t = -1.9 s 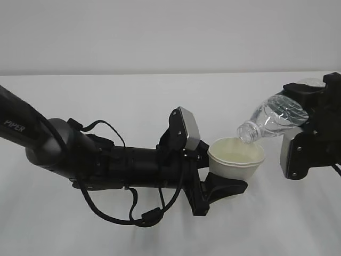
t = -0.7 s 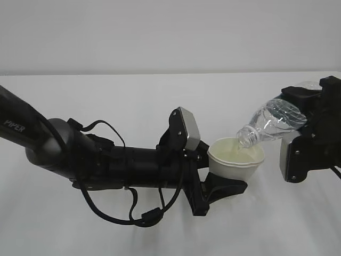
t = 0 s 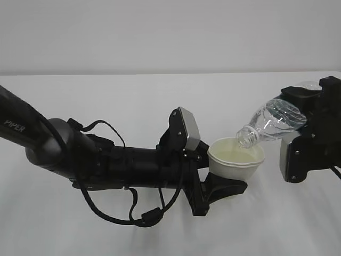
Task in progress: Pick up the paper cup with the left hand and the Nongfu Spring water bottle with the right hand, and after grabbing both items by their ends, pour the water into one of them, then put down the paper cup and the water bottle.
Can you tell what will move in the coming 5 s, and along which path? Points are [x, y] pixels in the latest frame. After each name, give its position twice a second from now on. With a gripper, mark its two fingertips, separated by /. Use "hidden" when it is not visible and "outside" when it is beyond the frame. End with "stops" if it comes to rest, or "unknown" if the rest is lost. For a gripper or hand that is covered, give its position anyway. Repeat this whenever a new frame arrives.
white paper cup: [235, 166] [235, 166] [235, 166] [235, 166] [235, 166] [234, 163] [232, 159] [231, 153] [225, 145] [214, 137] [197, 125]
clear water bottle with green label: [283, 114] [282, 114] [279, 115] [279, 115] [280, 114] [281, 112] [283, 108] [288, 102] [293, 95] [297, 89] [302, 85]
robot's left gripper: [236, 165]/[246, 186] [236, 165]/[246, 186] [236, 165]/[246, 186] [236, 166]/[246, 186] [236, 166]/[246, 186] [235, 163]/[246, 183] [233, 159]/[245, 178] [231, 153]/[243, 171] [230, 148]/[243, 165] [215, 137]/[228, 152] [200, 126]/[211, 139]
robot's right gripper: [284, 109]/[286, 91] [284, 109]/[285, 91] [279, 110]/[280, 92] [279, 109]/[281, 91] [280, 109]/[282, 91] [280, 108]/[283, 90] [280, 105]/[285, 86] [280, 102]/[291, 83] [280, 101]/[295, 83] [279, 99]/[297, 85] [277, 97]/[296, 87]

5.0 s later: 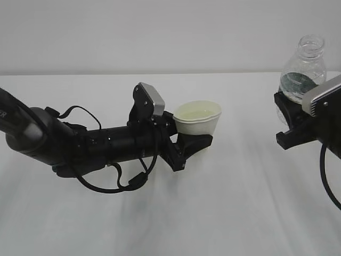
white paper cup: [197, 125] [191, 122] [183, 119] [178, 117] [175, 116] [176, 116] [176, 117] [176, 117] [176, 117] [176, 117] [171, 115]
clear water bottle with green label: [302, 85] [302, 84] [287, 90] [276, 100] [272, 108] [274, 113] [275, 118] [276, 120] stops
robot's left gripper: [200, 126]/[211, 139] [194, 123]/[205, 136] [186, 120]/[197, 132] [179, 118]/[190, 130] [179, 118]/[189, 129] [179, 119]/[190, 131] [179, 119]/[190, 131] [180, 120]/[190, 131] [180, 120]/[190, 132] [180, 120]/[190, 132] [175, 115]/[185, 126]
robot's right gripper: [277, 97]/[296, 87] [276, 97]/[295, 90] [263, 103]/[280, 99] [254, 114]/[270, 110] [253, 118]/[269, 115] [254, 125]/[269, 123] [256, 131]/[272, 129] [252, 131]/[277, 128] [252, 133]/[279, 130] [263, 133]/[291, 130] [283, 136]/[315, 131]

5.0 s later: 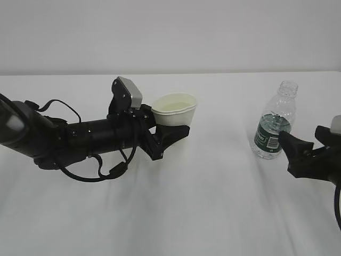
white paper cup: [174, 116] [132, 102] [92, 110] [71, 108] [61, 105] [62, 100] [64, 99] [68, 112] [73, 117] [75, 118] [77, 120]
robot's left gripper: [176, 116]/[187, 128] [133, 103]/[144, 111] [92, 111]/[105, 116] [73, 111]/[88, 115] [60, 107]/[77, 109] [62, 97]/[78, 100] [67, 103]/[83, 105] [70, 115]/[86, 118] [74, 116]/[90, 120] [74, 117]/[92, 121] [76, 116]/[96, 121]
robot's right gripper: [282, 137]/[314, 131] [283, 133]/[315, 127] [282, 133]/[314, 127] [281, 133]/[312, 128] [279, 134]/[309, 128] [278, 134]/[308, 129] [277, 134]/[307, 129] stops

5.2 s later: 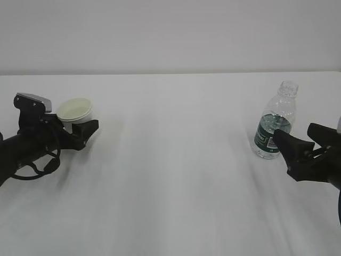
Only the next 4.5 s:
robot's left gripper: [78, 117]/[98, 123] [77, 127]/[97, 134] [71, 134]/[92, 141] [59, 126]/[81, 131] [32, 92]/[57, 95] outside outside stops
robot's right gripper: [275, 135]/[304, 129] [274, 135]/[303, 130] [273, 145]/[301, 139] [277, 165]/[307, 158] [303, 117]/[334, 115] [332, 25]/outside outside stops

